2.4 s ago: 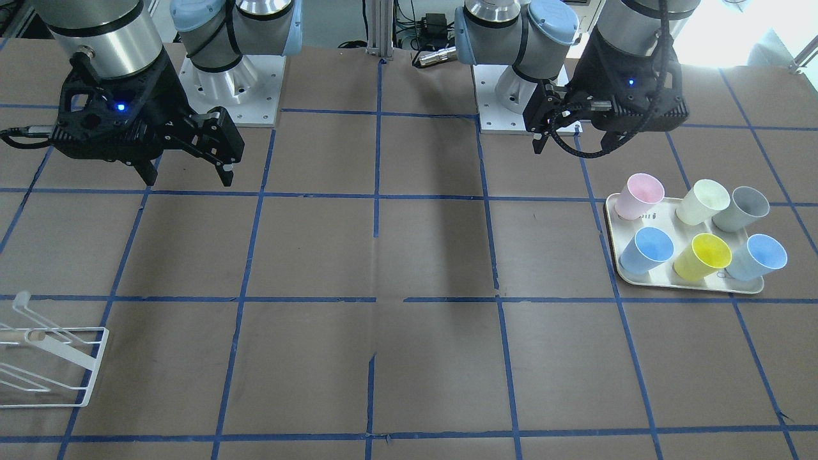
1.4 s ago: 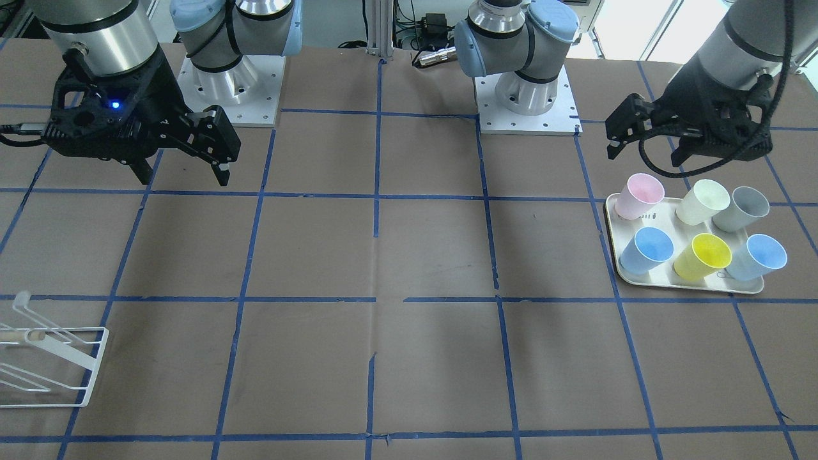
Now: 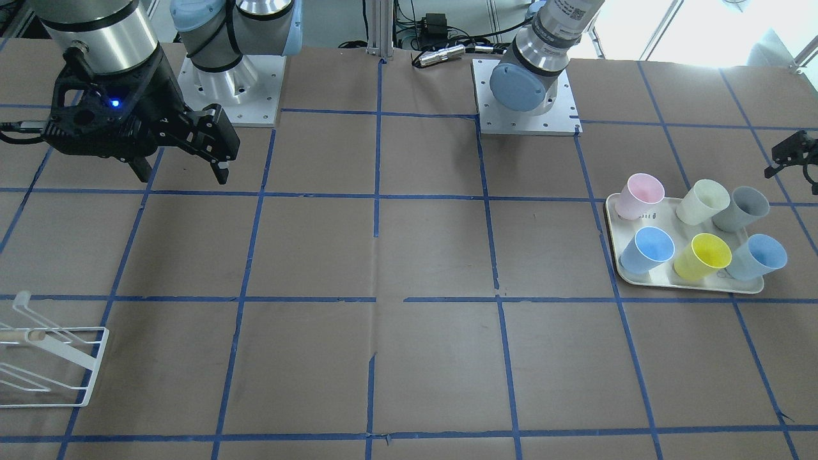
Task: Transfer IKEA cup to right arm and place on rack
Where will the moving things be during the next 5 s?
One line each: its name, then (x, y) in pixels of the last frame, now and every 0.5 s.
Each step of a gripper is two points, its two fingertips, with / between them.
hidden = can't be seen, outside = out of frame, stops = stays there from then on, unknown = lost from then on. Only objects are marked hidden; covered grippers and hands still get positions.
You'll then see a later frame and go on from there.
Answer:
grey plastic cup: (741, 208) (741, 208) (741, 208) (741, 208) (752, 204) (764, 198) (748, 193) (694, 187) (591, 182) (457, 167) (368, 129)
robot's left gripper: (810, 190)/(767, 175) (802, 200)/(763, 185) (787, 211)/(750, 195) (777, 218)/(745, 204) (760, 214)/(758, 212) (782, 207)/(780, 206) (815, 186)/(814, 186) (773, 180)/(772, 180) (609, 200)/(608, 199) (465, 187)/(465, 185) (351, 151)/(351, 150)
robot's right gripper: (221, 178)/(152, 177) (221, 178)/(152, 177) (222, 178)/(152, 177) (222, 178)/(152, 177) (222, 178)/(152, 177) (221, 178)/(152, 177) (219, 179)/(149, 177) (193, 178)/(123, 177) (163, 170)/(109, 174) (130, 151)/(109, 166) (146, 122)/(149, 142)

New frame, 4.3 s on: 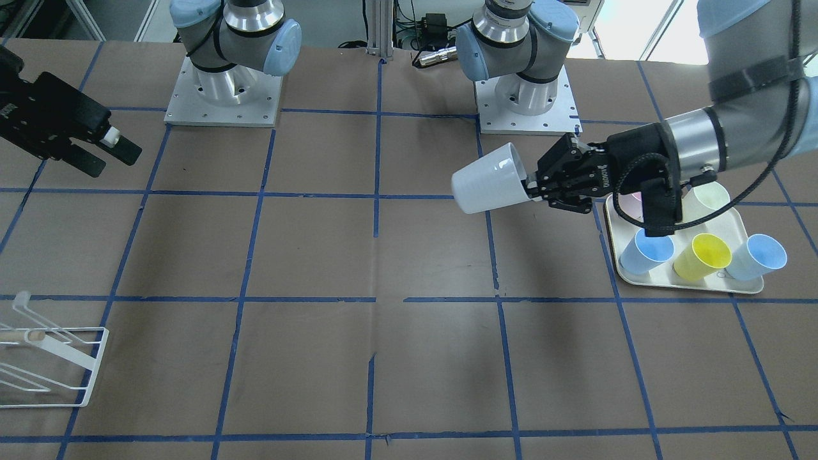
grey plastic cup: (489, 180) (400, 142) (311, 105) (261, 83) (252, 78) (243, 73) (243, 78) (241, 77) stops
robot's left gripper: (510, 195)/(510, 194) (388, 163)/(388, 162) (301, 128)/(301, 127) (262, 96)/(262, 95) (255, 92)/(255, 90) (252, 94)/(252, 92) (252, 99)/(252, 97) (250, 97)/(250, 96) stops
robot's right gripper: (138, 158)/(105, 170) (140, 136)/(136, 155) (148, 103)/(163, 125) (158, 92)/(173, 114) (192, 80)/(199, 101) (228, 44)/(226, 71) (231, 47)/(227, 73) (233, 63)/(231, 84) (234, 67)/(232, 86) stops

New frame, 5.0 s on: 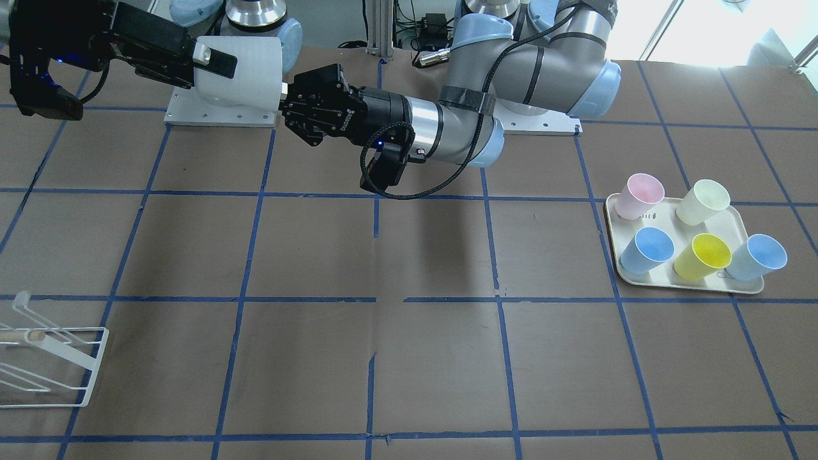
grey plastic cup: (239, 73) (233, 79) (224, 88) (163, 145) (101, 202) (54, 246) (19, 282) (22, 292) (30, 299) (39, 305) (40, 309)
robot's left gripper: (246, 93)/(246, 91) (248, 99)/(252, 79) (317, 153)/(327, 111) (396, 200)/(394, 170) (453, 210)/(435, 185) (546, 213)/(504, 197) (605, 179)/(543, 175) (597, 156)/(534, 159) (610, 163)/(549, 163) (591, 166)/(530, 163) (590, 167)/(529, 163)
robot's right gripper: (236, 69)/(235, 84) (234, 69)/(232, 85) (223, 82)/(220, 100) (181, 151)/(164, 159) (96, 221)/(66, 219) (23, 265)/outside (12, 290)/outside (24, 305)/outside (35, 308)/outside (60, 268)/outside (192, 225)/(124, 223)

